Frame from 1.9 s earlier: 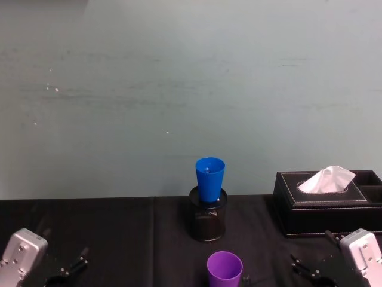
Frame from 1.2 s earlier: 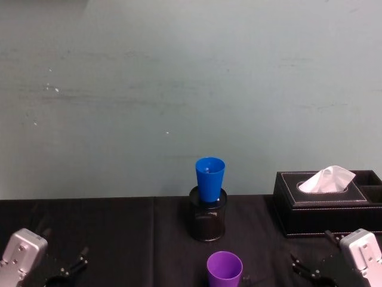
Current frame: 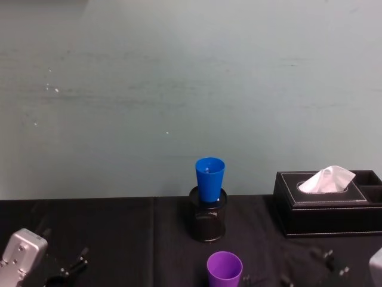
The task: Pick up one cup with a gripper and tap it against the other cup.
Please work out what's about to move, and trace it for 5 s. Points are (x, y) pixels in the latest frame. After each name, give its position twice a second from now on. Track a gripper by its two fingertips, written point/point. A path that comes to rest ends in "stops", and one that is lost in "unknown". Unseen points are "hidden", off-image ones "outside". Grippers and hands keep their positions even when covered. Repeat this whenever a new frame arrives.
purple plastic cup: (224, 274) (224, 274) (224, 274) (224, 274) (224, 274) (224, 266) (223, 254) (223, 241) (222, 231) (221, 226) (221, 226)
right gripper: (282, 277)/(312, 251) (253, 282)/(278, 260) (228, 286)/(249, 267) (220, 283)/(242, 262) (212, 280)/(234, 256) (209, 271)/(230, 246) (208, 258)/(229, 234) (207, 244)/(227, 221) (206, 234)/(226, 211) (205, 229)/(226, 206) (205, 228)/(226, 206)

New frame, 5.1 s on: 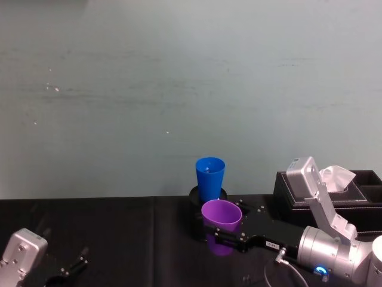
purple plastic cup: (221, 226) (221, 226) (221, 226) (221, 226) (221, 226) (221, 226) (221, 226) (221, 226) (220, 222) (214, 210) (213, 203)
right gripper: (205, 228)/(226, 206) (205, 228)/(226, 206) (205, 228)/(226, 206) (205, 228)/(226, 206) (205, 228)/(226, 206) (205, 228)/(226, 206) (205, 228)/(226, 206) (205, 228)/(226, 206) (204, 224)/(224, 202) (199, 211)/(219, 192) (198, 203)/(218, 185)

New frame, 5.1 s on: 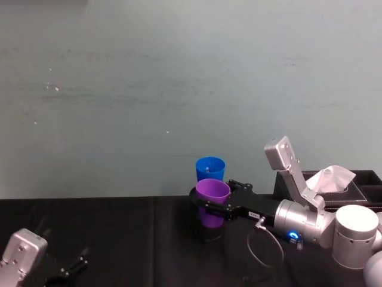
purple plastic cup: (213, 202) (213, 198) (213, 194) (213, 190) stops
blue plastic cup: (210, 178) (210, 176) (209, 173) stops
right gripper: (198, 202)/(218, 184) (198, 197)/(218, 181) (199, 193)/(219, 177) (199, 188)/(220, 173) stops

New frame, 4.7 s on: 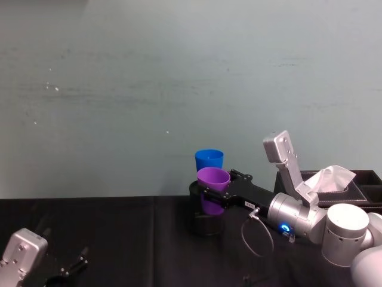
purple plastic cup: (213, 190) (213, 190) (213, 195) (211, 206) (216, 224) (222, 246) (225, 264) (224, 271) (224, 273) (224, 274) (224, 276)
blue plastic cup: (209, 170) (209, 170) (210, 178) stops
right gripper: (199, 188)/(220, 173) (199, 188)/(220, 173) (198, 194)/(220, 178) (195, 204)/(218, 187) (200, 224)/(223, 203) (205, 247)/(228, 224) (209, 268)/(232, 244) (209, 274)/(231, 252) (208, 276)/(231, 253) (207, 277)/(231, 255) (207, 279)/(231, 256)

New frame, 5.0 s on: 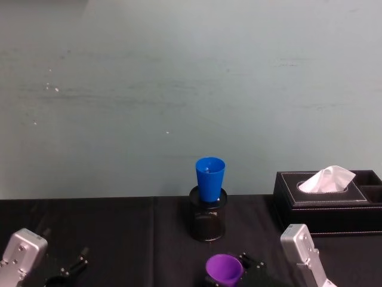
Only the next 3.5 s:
right gripper: (207, 279)/(231, 256) (208, 269)/(233, 245) (210, 259)/(236, 233) (223, 248)/(252, 226) (238, 236)/(272, 221) (254, 225)/(292, 216) (257, 222)/(295, 215) (257, 222)/(295, 215)

